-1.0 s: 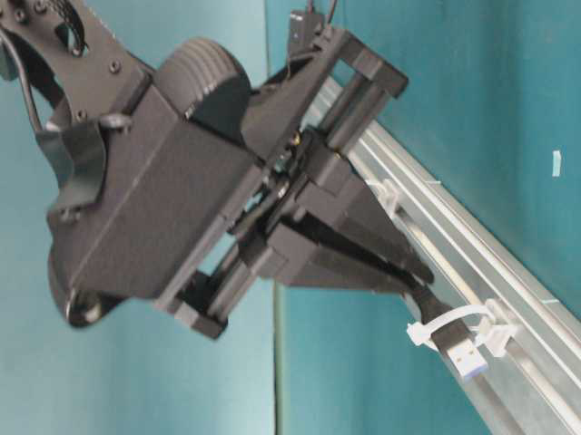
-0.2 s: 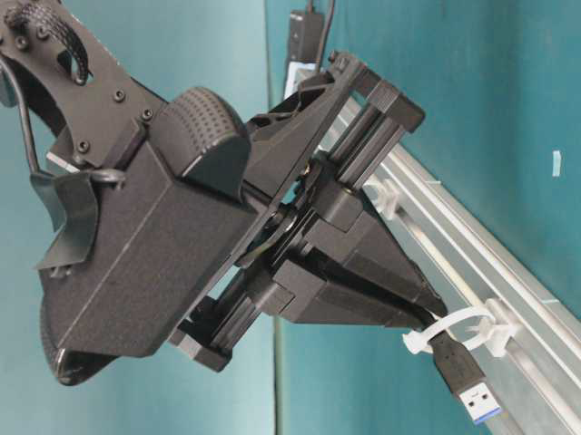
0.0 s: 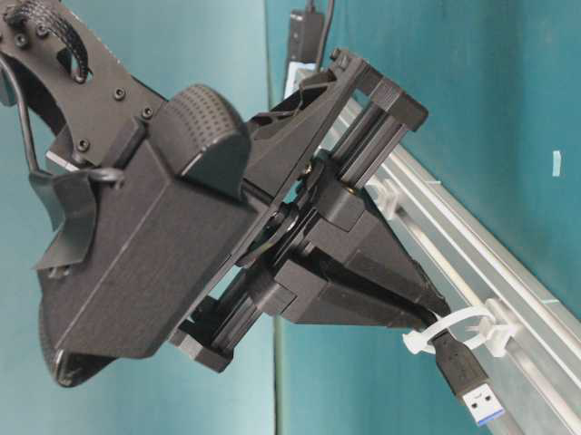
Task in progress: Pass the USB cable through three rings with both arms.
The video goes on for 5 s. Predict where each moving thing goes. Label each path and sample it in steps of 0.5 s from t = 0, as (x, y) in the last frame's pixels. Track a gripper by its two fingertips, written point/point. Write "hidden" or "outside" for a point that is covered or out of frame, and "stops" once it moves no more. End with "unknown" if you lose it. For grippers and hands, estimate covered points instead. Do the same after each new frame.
black USB cable: (383, 264) (383, 260) (381, 254) (381, 254) (381, 252) (381, 252) (379, 247) (378, 244) (380, 243) stops
left gripper: (448, 314)/(427, 326) (448, 314)/(429, 330) (447, 314)/(429, 333) (447, 314)/(429, 332) (448, 312)/(430, 330) (449, 311)/(430, 330) (450, 276)/(398, 325) (445, 248)/(374, 314) (430, 230)/(362, 293) (416, 212)/(350, 272) (407, 200)/(342, 258)
right gripper: outside (504, 433)/(447, 406) (514, 373)/(472, 385) (512, 361)/(481, 377) (513, 355)/(488, 370) (514, 355)/(490, 370) (513, 358)/(490, 372) (512, 360)/(490, 373) outside outside outside

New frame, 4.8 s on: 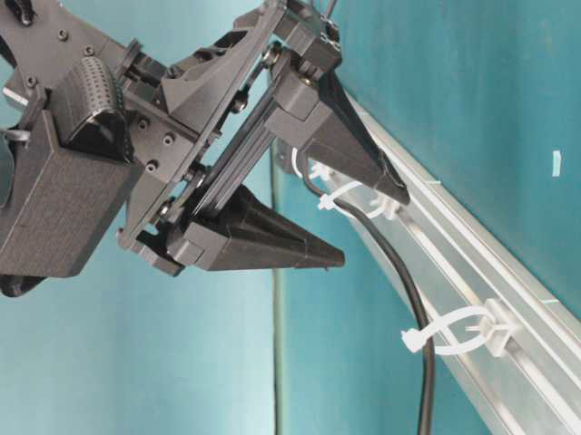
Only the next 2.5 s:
black USB cable: (382, 242) (383, 242) (388, 241) (396, 238) stops
left gripper: (408, 201)/(343, 259) (406, 199)/(341, 257) (404, 207)/(338, 264) (405, 216)/(339, 266) (357, 241)/(292, 277) (198, 247)/(158, 266)

